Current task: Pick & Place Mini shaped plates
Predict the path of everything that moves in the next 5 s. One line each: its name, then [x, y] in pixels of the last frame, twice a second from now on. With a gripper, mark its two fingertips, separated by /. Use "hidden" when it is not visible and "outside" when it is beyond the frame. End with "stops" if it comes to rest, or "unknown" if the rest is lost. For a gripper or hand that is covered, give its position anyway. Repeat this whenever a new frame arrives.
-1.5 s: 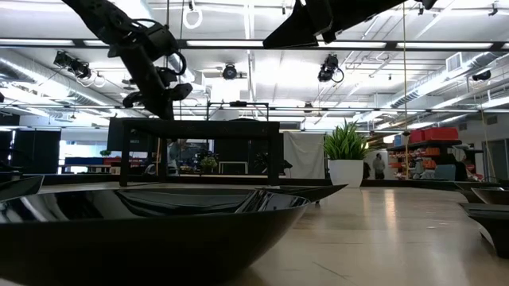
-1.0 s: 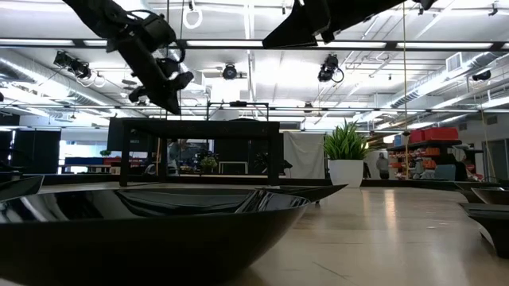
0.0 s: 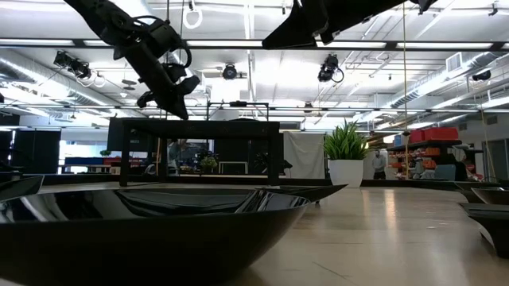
black teardrop mini plate: [499, 197] [499, 197] [499, 197] [499, 197] [499, 197] [499, 197] [499, 197] [499, 197] [494, 188] [419, 138] [324, 81]
robot's left gripper: [187, 119]/[188, 119] [188, 119]/[189, 118] [176, 114]/[176, 114] [181, 94]/[181, 94] [198, 73]/[198, 72] [223, 93]/[223, 93] [245, 115]/[245, 115] [250, 109]/[251, 109] [251, 108]/[251, 108] [231, 87]/[232, 86] [217, 72]/[217, 72]
robot's right gripper: [263, 46]/[265, 47] [263, 46]/[265, 47] [263, 47]/[265, 47] [263, 47]/[265, 49] [272, 79]/[274, 86] [337, 119]/[329, 129] outside outside/[482, 185] [507, 200]/[499, 201] [416, 105]/[416, 106] [312, 70]/[312, 70]

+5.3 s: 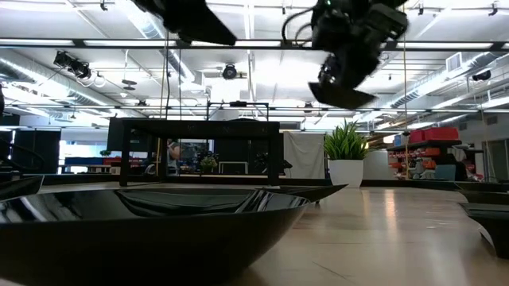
black teardrop mini plate: [342, 96] [425, 152] [395, 164] [365, 176] [336, 188] [336, 188] [337, 188] [305, 160] [272, 133] [239, 106] [241, 113]
robot's left gripper: [236, 43]/[236, 43] [266, 59]/[264, 55] [269, 54]/[268, 47] [269, 53]/[268, 46] [253, 85]/[252, 80] [235, 107]/[235, 103] [204, 128]/[201, 129] [173, 138]/[173, 136] [185, 125]/[186, 122] [191, 119]/[193, 115] [192, 118]/[194, 114]
robot's right gripper: [337, 96]/[337, 96] [404, 145]/[404, 145] [361, 179]/[361, 179] [329, 173]/[322, 171] [348, 143]/[332, 145] [348, 178]/[339, 175] [345, 191]/[341, 189] [319, 86]/[319, 86] [244, 71]/[244, 71] [240, 105]/[240, 105] [247, 111]/[247, 110]

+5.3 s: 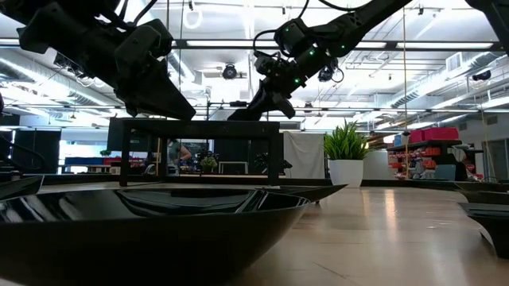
black square mini plate: [296, 195] [296, 195] [296, 195] [296, 195] [296, 195] [296, 195] [293, 195] [274, 143] [258, 98] [255, 91] [253, 88]
robot's left gripper: [192, 118]/[194, 114] [192, 118]/[194, 114] [192, 118]/[194, 114] [193, 117]/[195, 113] [197, 110]/[200, 106] [197, 110]/[200, 106] [197, 109]/[201, 105] [205, 98]/[207, 93] [219, 32]/[207, 11] [239, 72]/[228, 55] [241, 82]/[234, 71]
robot's right gripper: [248, 113]/[247, 109] [255, 94]/[254, 91] [223, 39]/[222, 44] [304, 75]/[303, 76] [330, 166]/[323, 164] [330, 186]/[311, 175] [314, 194]/[307, 189] [281, 133]/[281, 133] [281, 91]/[281, 91] [276, 80]/[276, 80] [275, 77]/[274, 77]

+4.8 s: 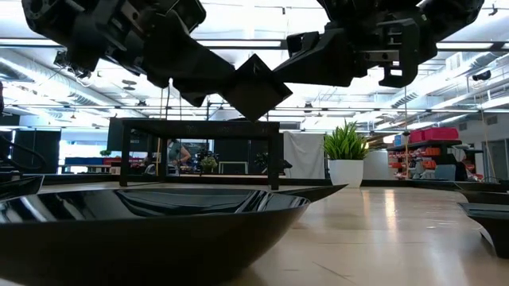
black square mini plate: [254, 88] [251, 88] [243, 83] [230, 73] [218, 78] [211, 104] [209, 114] [208, 117] hidden hidden hidden
robot's left gripper: [240, 85]/[232, 72] [240, 77]/[237, 74] [232, 70]/[232, 70] [219, 57]/[219, 57] [212, 83]/[212, 83] [211, 106]/[211, 106] [211, 108]/[211, 108] [208, 113]/[208, 114] [206, 114]/[206, 115] [209, 113]/[210, 114] [211, 120]/[211, 120]
robot's right gripper: [275, 77]/[274, 77] [274, 77]/[274, 77] [271, 50]/[266, 50] [280, 73]/[273, 77] [257, 74]/[254, 78] [258, 73]/[255, 76] [258, 73]/[255, 76] [257, 70]/[254, 73] [257, 68]/[254, 71] [256, 67]/[254, 70] [254, 58]/[251, 62]

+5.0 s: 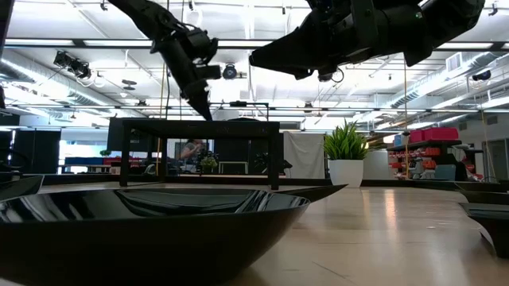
black curved mini plate: [11, 188] [11, 188] [11, 188] [11, 188] [11, 188] [11, 188] [11, 188] [11, 188] [11, 188] [11, 188] [58, 106]
robot's left gripper: [211, 120]/[211, 120] [207, 126]/[208, 128] [210, 126]/[210, 127] [208, 121]/[207, 122] [207, 120]/[206, 120] [206, 78]/[205, 75] [141, 90]/[136, 80] outside outside outside [68, 113]/[69, 111]
robot's right gripper: [254, 58]/[251, 62] [253, 58]/[251, 62] [253, 58]/[251, 62] [253, 57]/[251, 61] [253, 57]/[251, 61] [253, 56]/[251, 60] [253, 55]/[251, 59] [248, 47]/[247, 50] stops

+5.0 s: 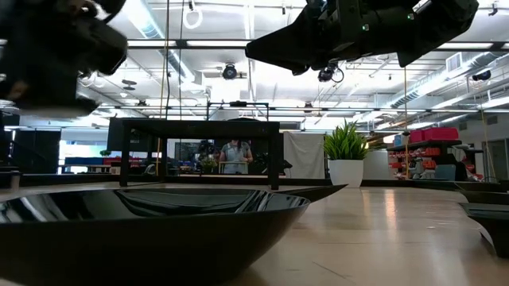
black curved mini plate: [58, 106] [147, 80] [181, 84] [177, 109] [176, 114] [177, 115] [177, 116] hidden hidden hidden hidden
robot's left gripper: [68, 113]/[69, 111] [176, 49]/[176, 49] [177, 103]/[177, 103] [174, 111]/[174, 112] [176, 111]/[176, 111] [177, 114]/[177, 114] [176, 114]/[179, 114] [174, 116]/[174, 116] [171, 114]/[171, 114] [181, 52]/[181, 52] [169, 45]/[169, 45]
robot's right gripper: [248, 49]/[247, 53] [248, 49]/[246, 53] [247, 43]/[246, 49] [246, 44]/[245, 49] [246, 44]/[245, 49] [246, 44]/[245, 49] [246, 43]/[245, 49] [246, 43]/[245, 49] [246, 44]/[245, 49] [245, 41]/[244, 45] [243, 27]/[243, 33]

